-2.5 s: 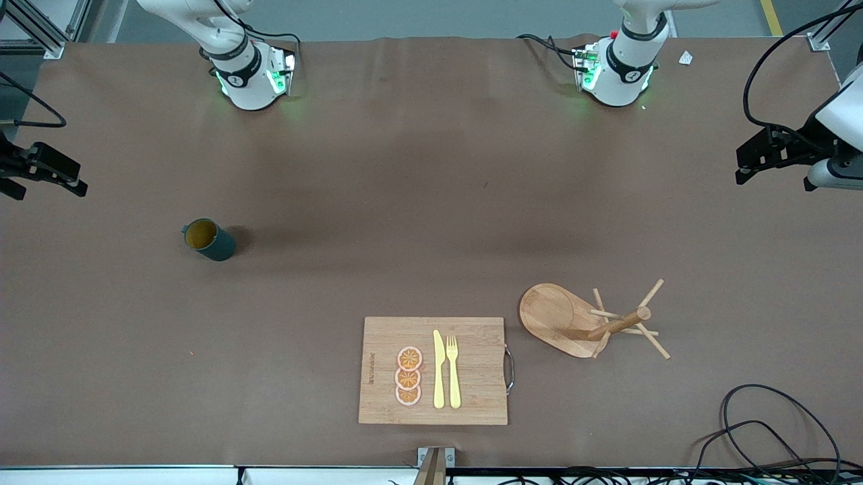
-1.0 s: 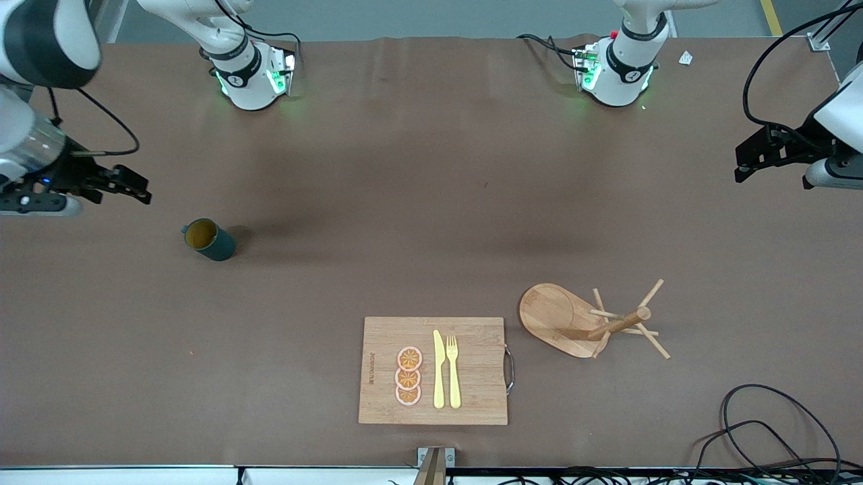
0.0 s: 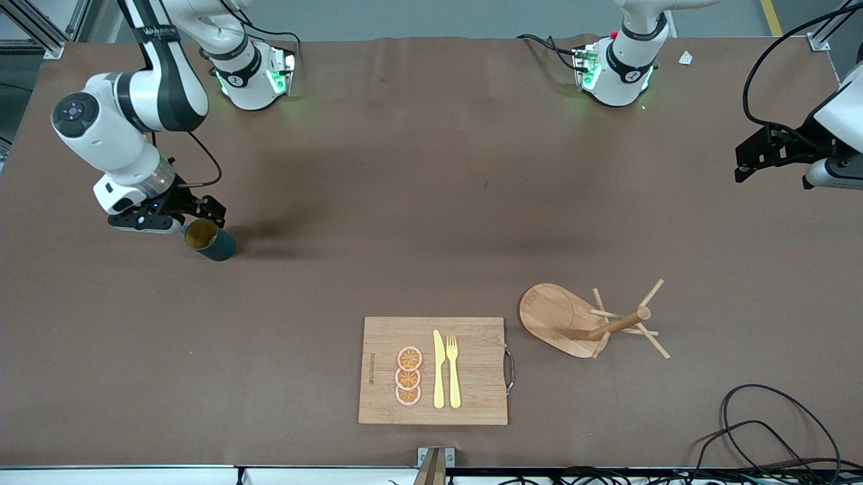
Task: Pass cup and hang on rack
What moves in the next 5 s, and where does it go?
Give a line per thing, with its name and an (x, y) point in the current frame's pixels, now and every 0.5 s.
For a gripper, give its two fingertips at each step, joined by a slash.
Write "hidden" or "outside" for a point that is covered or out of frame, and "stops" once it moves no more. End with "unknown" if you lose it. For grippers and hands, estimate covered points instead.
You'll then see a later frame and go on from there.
dark teal mug: (209, 240) (209, 240) (209, 240) (209, 240) (212, 240) (237, 222) (335, 191) (412, 193) (445, 201) stops
robot's left gripper: (739, 178)/(801, 184) (739, 178)/(801, 184) (738, 178)/(801, 184) (738, 178)/(801, 184) (738, 178)/(801, 184) (738, 178)/(801, 184) (738, 178)/(801, 184) (739, 179)/(801, 185) (738, 193)/(798, 198) (717, 207)/(773, 211) (675, 207)/(727, 200)
robot's right gripper: (182, 223)/(219, 225) (194, 230)/(228, 235) (203, 237)/(231, 241) (216, 240)/(223, 242) (218, 241)/(220, 241) (242, 224)/(244, 224) (349, 188)/(350, 189) (422, 193)/(423, 193) (450, 205)/(451, 206) (456, 207)/(457, 208) (454, 207)/(459, 213)

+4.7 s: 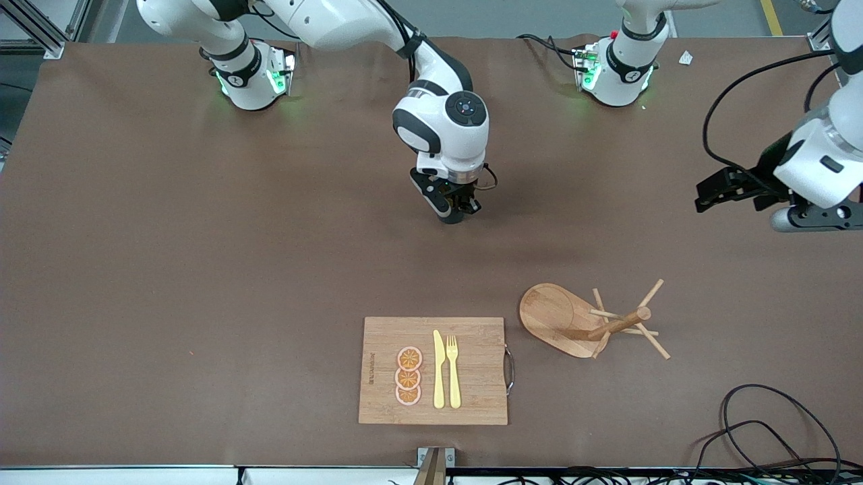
robot's left gripper: (699, 208)/(753, 206) (650, 204)/(700, 195) (607, 200)/(656, 188) (569, 194)/(617, 180) (496, 189)/(542, 173) (444, 185)/(486, 170) (414, 183)/(449, 167) (416, 195)/(447, 179) stops
robot's right gripper: (457, 208)/(458, 210) (450, 203)/(463, 218) (440, 199)/(463, 225) (373, 201)/(408, 224) (288, 206)/(334, 221) (177, 225)/(229, 231) (68, 221)/(124, 226) (16, 206)/(75, 211) (8, 192)/(68, 194) (24, 193)/(82, 193) (22, 191)/(80, 192)

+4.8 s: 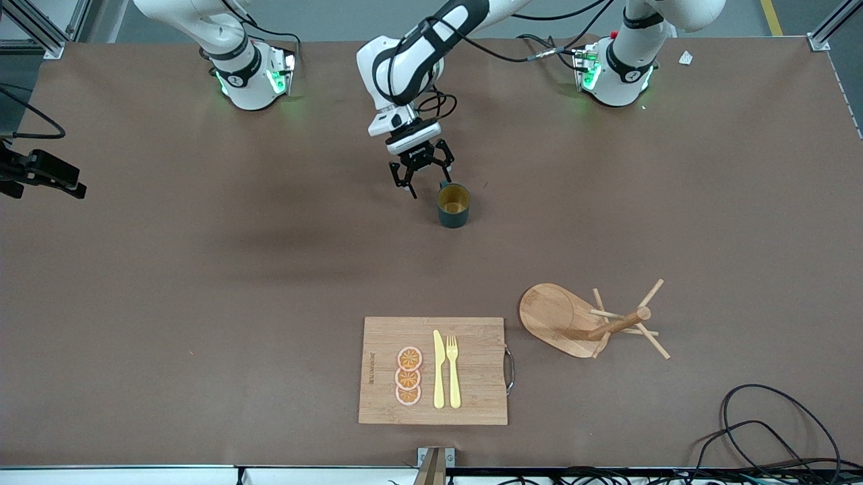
dark teal mug: (453, 205) (453, 205) (453, 205) (453, 205) (453, 208) (452, 216) (451, 216) (461, 229) (474, 249) (499, 269) (552, 282)
robot's left gripper: (417, 197)/(448, 182) (419, 192)/(450, 176) (427, 192)/(456, 176) (430, 202)/(458, 187) (442, 202)/(452, 197) (439, 206)/(446, 203) (432, 204)/(439, 199) (440, 212)/(447, 206) (458, 234)/(464, 227) (493, 255)/(497, 247) (557, 270)/(559, 262)

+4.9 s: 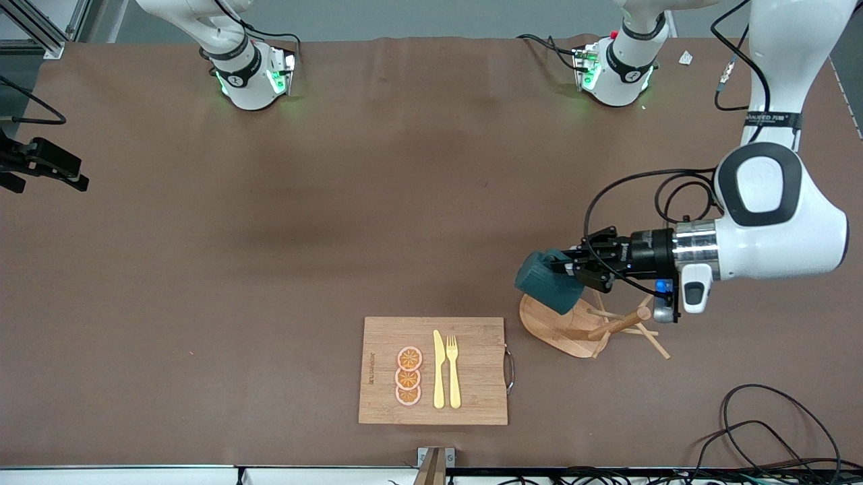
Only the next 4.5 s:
dark teal mug: (549, 280) (571, 290) (586, 300) (593, 307) (592, 310) stops
robot's left gripper: (552, 267)/(554, 259) (574, 278)/(575, 271) (592, 286)/(593, 279) (603, 291)/(604, 285) (607, 300)/(607, 279) (639, 292)/(647, 265) (637, 251)/(671, 240) (686, 228)/(736, 228) (723, 194)/(780, 196) (729, 185)/(786, 185)

